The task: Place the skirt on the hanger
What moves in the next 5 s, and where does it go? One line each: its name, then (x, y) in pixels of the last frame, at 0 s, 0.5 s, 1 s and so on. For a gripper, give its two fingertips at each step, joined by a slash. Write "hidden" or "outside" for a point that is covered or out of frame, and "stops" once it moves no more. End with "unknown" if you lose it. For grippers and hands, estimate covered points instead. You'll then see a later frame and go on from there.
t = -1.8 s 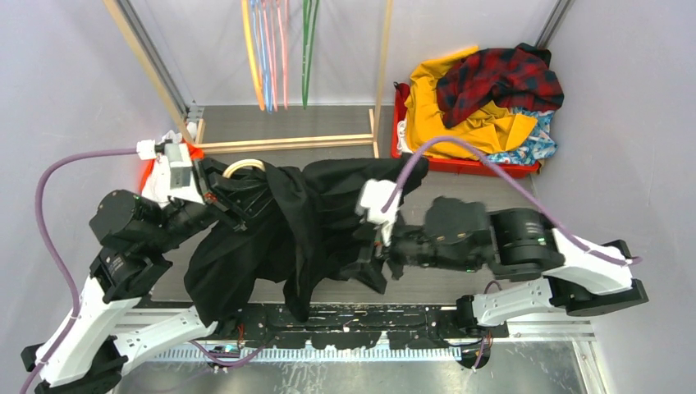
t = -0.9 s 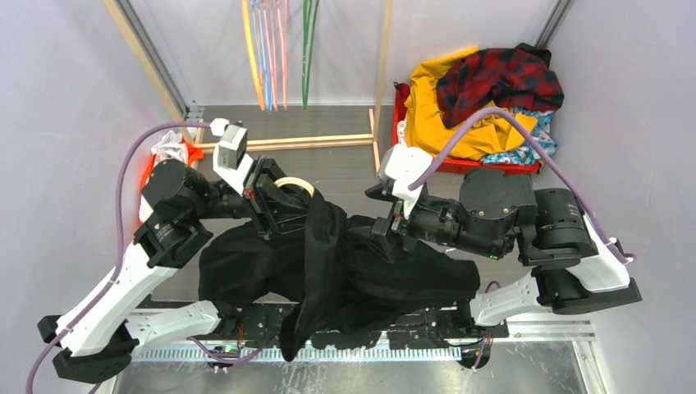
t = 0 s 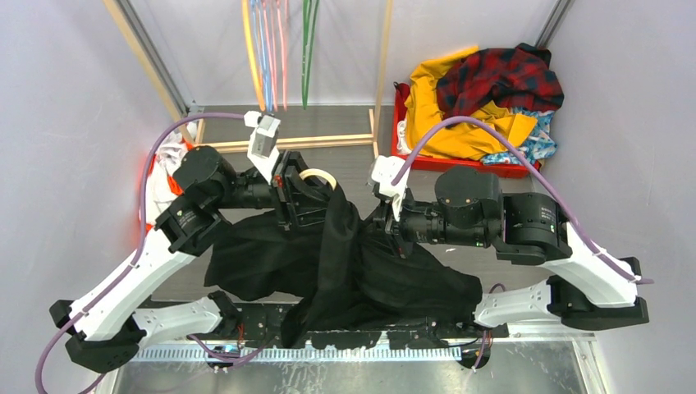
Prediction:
black skirt: (340, 268) (375, 250) (381, 187) (385, 131) (368, 83) (351, 68) (345, 61) (337, 57) (330, 52) (328, 50) (340, 58)
beige hanger: (335, 220) (367, 205) (376, 123) (383, 50) hidden hidden hidden hidden hidden hidden hidden
green plastic hanger: (309, 38) (309, 38) (308, 38) (307, 38) (298, 38) (298, 36) (296, 35) (294, 35) (291, 35) (293, 35) (302, 33)
robot's left gripper: (351, 206)/(350, 210) (344, 183)/(349, 197) (308, 169)/(320, 179) (288, 179)/(301, 188) (289, 192)/(300, 199) (296, 194)/(306, 200) (301, 194)/(310, 200) (305, 196)/(313, 201) (309, 198)/(316, 203) (313, 200)/(319, 205) (315, 201)/(322, 206)
robot's right gripper: (354, 234)/(357, 227) (389, 219)/(392, 213) (394, 155)/(401, 151) (388, 90)/(394, 87) (385, 41)/(391, 39) (365, 32)/(371, 31) (361, 24)/(367, 23) (354, 17)/(359, 17) (343, 12)/(348, 12) (337, 12)/(341, 13) (345, 24)/(350, 24)

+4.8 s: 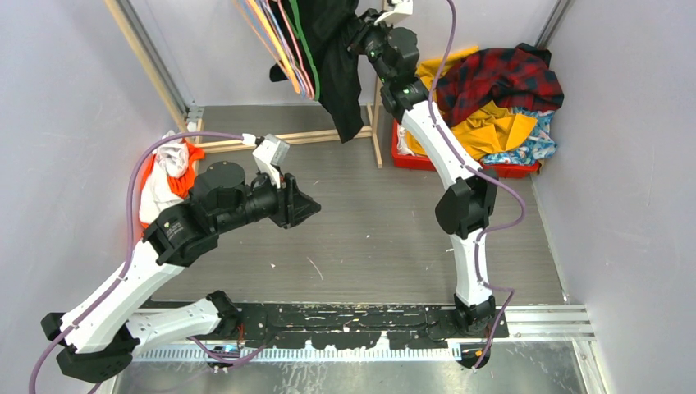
black skirt: (332, 56) (356, 64) (369, 67) (372, 67) stops
green plastic hanger: (299, 34) (308, 33) stops
robot's left gripper: (315, 200)/(321, 205) (315, 201)/(321, 206) (311, 202)/(318, 206) (306, 199)/(326, 211) (303, 213)/(332, 224) (306, 221)/(333, 226) (311, 219)/(337, 223) (315, 221)/(340, 224) stops
robot's right gripper: (341, 20)/(346, 20) (357, 29)/(369, 29) (380, 25)/(402, 28) (459, 10)/(491, 26) (497, 80)/(518, 104) (513, 124)/(531, 144) (504, 148)/(510, 156) (487, 154)/(498, 166) (480, 148)/(493, 159) (480, 153)/(494, 162) (478, 155)/(492, 163)

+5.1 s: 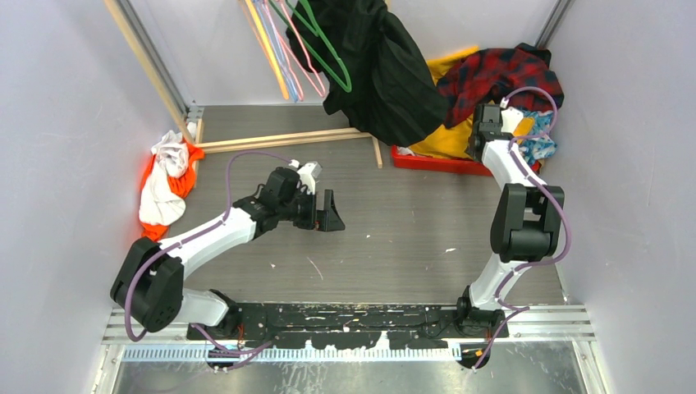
blue floral skirt: (526, 139) (526, 139) (516, 142) (482, 159) (414, 189) (362, 225) (338, 248) (327, 253) stops
robot's left gripper: (321, 222)/(343, 225) (322, 222)/(344, 225) (320, 222)/(343, 225) (311, 211)/(334, 216) (295, 214)/(318, 220) (291, 217)/(314, 223) (266, 233)/(291, 237) (278, 239)/(305, 238) (279, 232)/(304, 229) (289, 232)/(301, 231) (292, 233)/(301, 231)
robot's right gripper: (479, 156)/(492, 163) (484, 162)/(490, 165) (496, 146)/(496, 146) (523, 90)/(523, 90) (437, 117)/(437, 117) (330, 176)/(330, 176) (294, 216)/(312, 209) (343, 273)/(355, 265) (330, 288)/(344, 278) (330, 289)/(340, 282) (334, 287)/(339, 284)

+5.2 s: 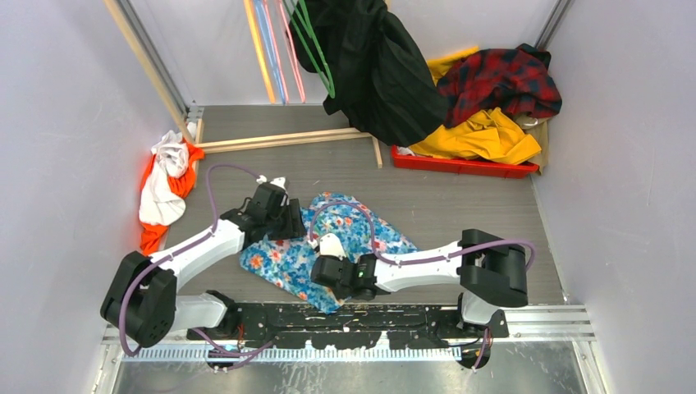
blue floral skirt: (327, 253) (330, 252) (333, 252) (335, 251) (334, 249) (320, 230) (287, 183) (308, 201) (334, 224) (324, 181) (315, 158)
robot's left gripper: (290, 233)/(305, 231) (284, 220)/(310, 218) (284, 221)/(310, 218) (290, 223)/(316, 219) (309, 219)/(309, 218) (301, 169)/(301, 169) (248, 100)/(249, 100) (312, 191)/(313, 191) (317, 214)/(317, 214) (287, 127)/(288, 127) (267, 119)/(267, 119)
robot's right gripper: (338, 285)/(338, 285) (342, 268)/(342, 268) (372, 265)/(372, 265) (378, 268)/(378, 268) (380, 267)/(380, 267) (377, 237)/(377, 237) (330, 173)/(330, 173) (367, 240)/(367, 240) (383, 250)/(383, 250) (377, 163)/(377, 163) (384, 116)/(384, 116)

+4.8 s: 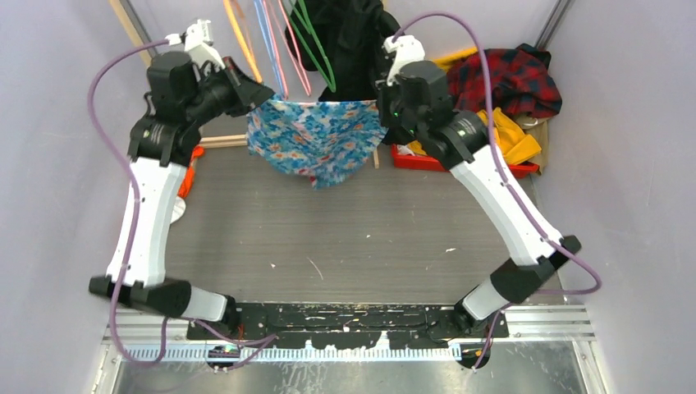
blue floral skirt: (316, 137) (313, 203) (321, 231) (323, 236) (324, 236) (324, 236) (329, 234) (355, 223) (357, 227) (359, 229) (368, 235)
robot's left gripper: (271, 90)/(272, 90) (284, 224)/(285, 224) (282, 253)/(292, 250) (275, 259)/(288, 254) (278, 253)/(290, 248) (284, 246)/(296, 241) (312, 262)/(320, 261) (370, 251)/(373, 250) (338, 234)/(355, 235) (284, 219)/(301, 215) (290, 191)/(307, 187)
robot's right gripper: (379, 103)/(379, 103) (374, 248)/(374, 248) (353, 261)/(370, 250) (352, 262)/(368, 255) (370, 264)/(374, 263) (391, 244)/(398, 244) (381, 234)/(392, 233) (388, 234)/(403, 233) (374, 243)/(389, 241) (342, 271)/(355, 267) (360, 260)/(375, 255)

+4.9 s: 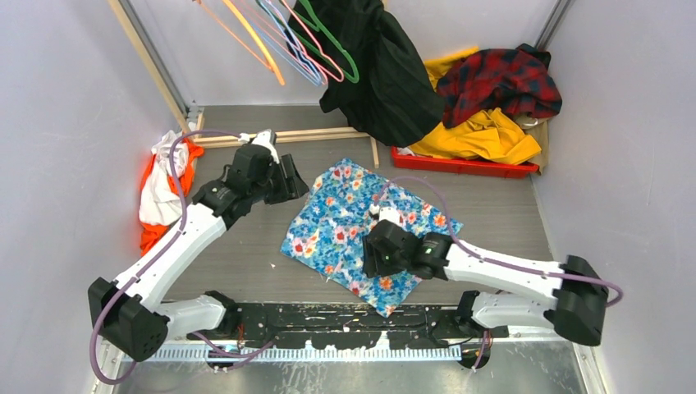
green plastic hanger: (315, 28) (314, 28) (315, 28) (316, 29) (317, 28) (311, 31) (302, 33) (305, 30) (309, 27) stops
robot's left gripper: (290, 191)/(307, 188) (287, 206)/(304, 203) (288, 211)/(304, 207) (289, 209)/(305, 206) (290, 209)/(306, 207) (290, 210)/(306, 207) (290, 207)/(306, 204) stops
robot's right gripper: (364, 269)/(379, 266) (342, 114)/(353, 111) (326, 66)/(333, 64) (334, 46)/(343, 44) (330, 71)/(344, 67) (324, 57)/(333, 53) (303, 72)/(312, 68) (293, 76)/(304, 70) (286, 75)/(298, 67) (301, 70)/(314, 64) (303, 69)/(317, 63)

